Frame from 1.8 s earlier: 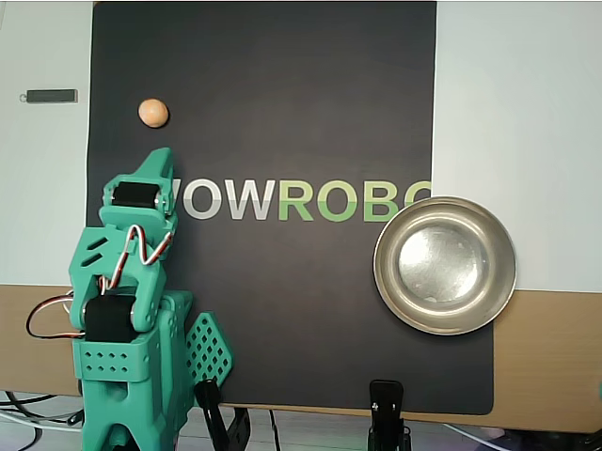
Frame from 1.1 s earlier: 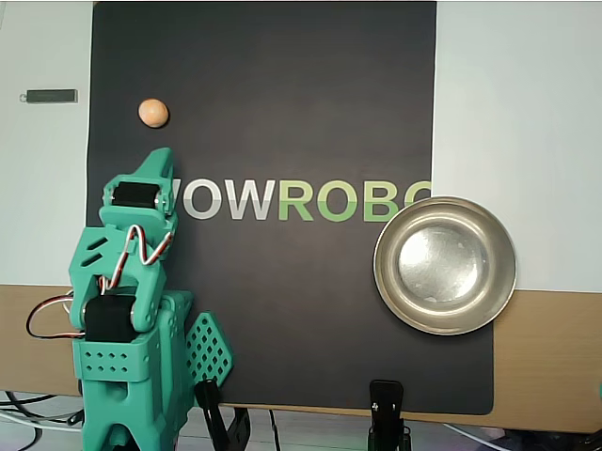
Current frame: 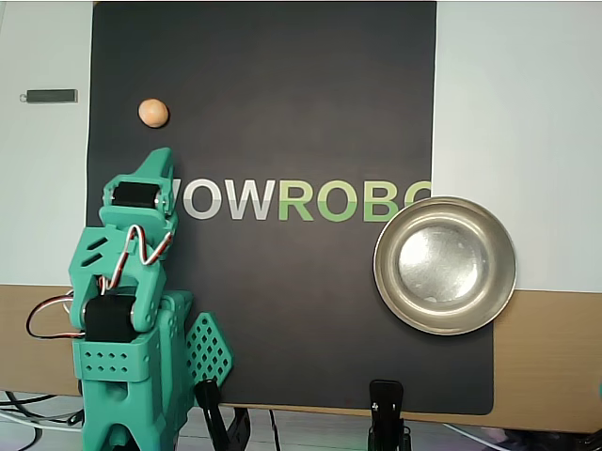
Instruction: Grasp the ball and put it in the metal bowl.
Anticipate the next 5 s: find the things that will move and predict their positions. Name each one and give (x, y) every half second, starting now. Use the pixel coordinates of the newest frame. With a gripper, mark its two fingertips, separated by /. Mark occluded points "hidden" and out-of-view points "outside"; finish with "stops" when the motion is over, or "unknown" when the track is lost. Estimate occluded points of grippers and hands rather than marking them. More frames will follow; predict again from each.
green robot gripper: (167, 150)/(164, 154) (167, 150)/(164, 154) (167, 150)/(164, 154) (151, 155)/(147, 160) (134, 160)/(130, 166) (125, 147)/(121, 153) (126, 121)/(122, 129) (125, 117)/(122, 125) (121, 110)/(121, 119) (118, 104)/(123, 115) (117, 101)/(129, 115)

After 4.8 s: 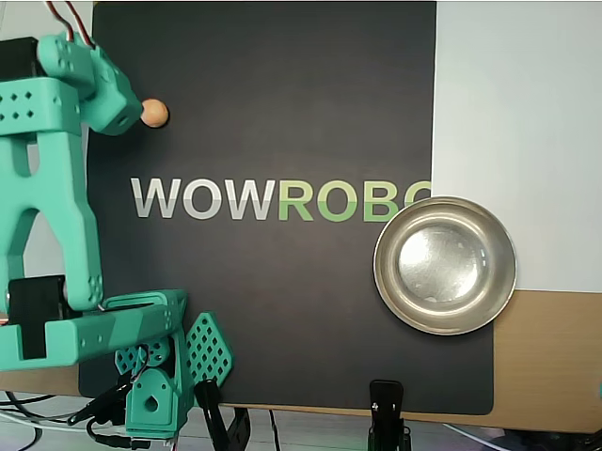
green robot gripper: (117, 101)/(126, 115) (119, 100)/(134, 115) (119, 100)/(135, 115) (122, 100)/(139, 115) (124, 100)/(141, 116) (129, 100)/(147, 116) (133, 102)/(153, 119) (134, 103)/(154, 121) (134, 103)/(154, 122) (137, 103)/(158, 121) (143, 102)/(166, 119)

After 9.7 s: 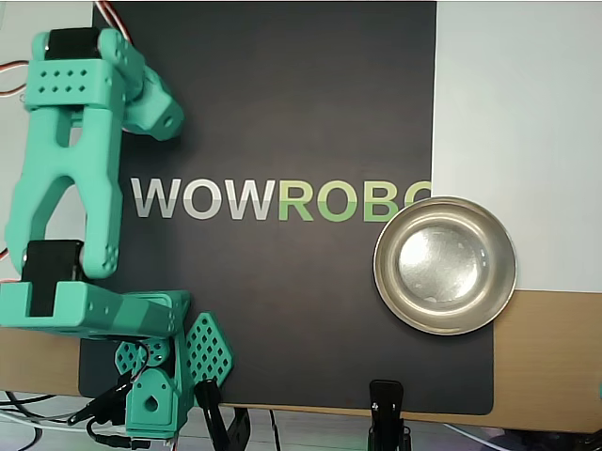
green robot gripper: (147, 113)/(169, 130) (139, 113)/(161, 130) (130, 113)/(152, 130) (122, 113)/(143, 130) (120, 113)/(143, 132) (120, 115)/(143, 133) (115, 111)/(137, 130) (117, 111)/(137, 130) (120, 106)/(141, 125) (127, 107)/(148, 126) (135, 113)/(158, 132)

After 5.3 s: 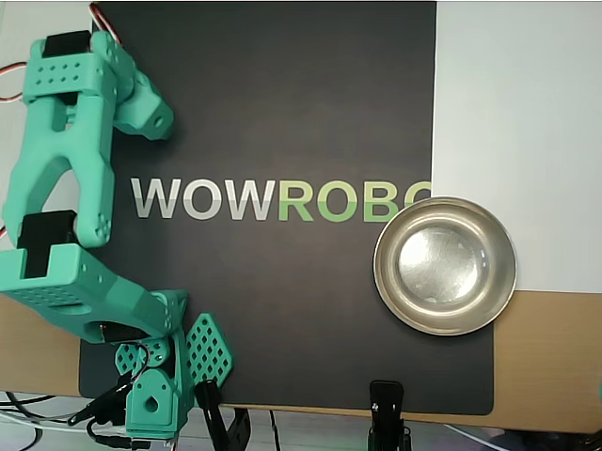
green robot gripper: (137, 113)/(160, 132) (129, 106)/(151, 125) (123, 95)/(143, 113) (124, 91)/(142, 110) (125, 91)/(144, 109) (126, 90)/(146, 108) (126, 89)/(147, 107) (126, 88)/(149, 105) (126, 89)/(148, 106) (123, 91)/(146, 108) (119, 88)/(142, 104)

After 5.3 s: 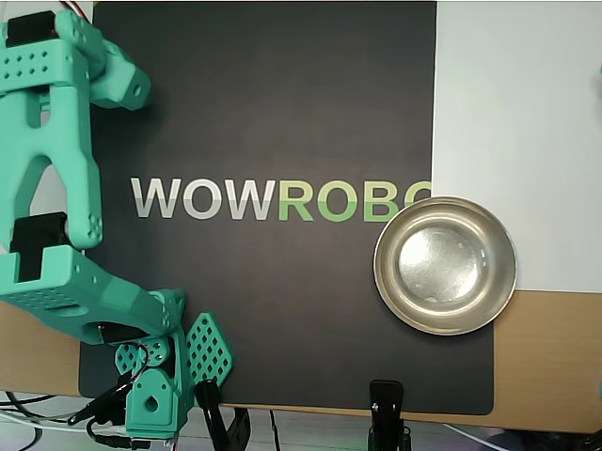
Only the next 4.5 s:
green robot gripper: (117, 86)/(139, 101) (112, 82)/(135, 98) (109, 70)/(132, 87) (109, 68)/(132, 85) (109, 68)/(132, 85) (112, 70)/(134, 87) (117, 64)/(140, 81) (123, 62)/(146, 79) (130, 57)/(153, 74) (135, 43)/(158, 60)

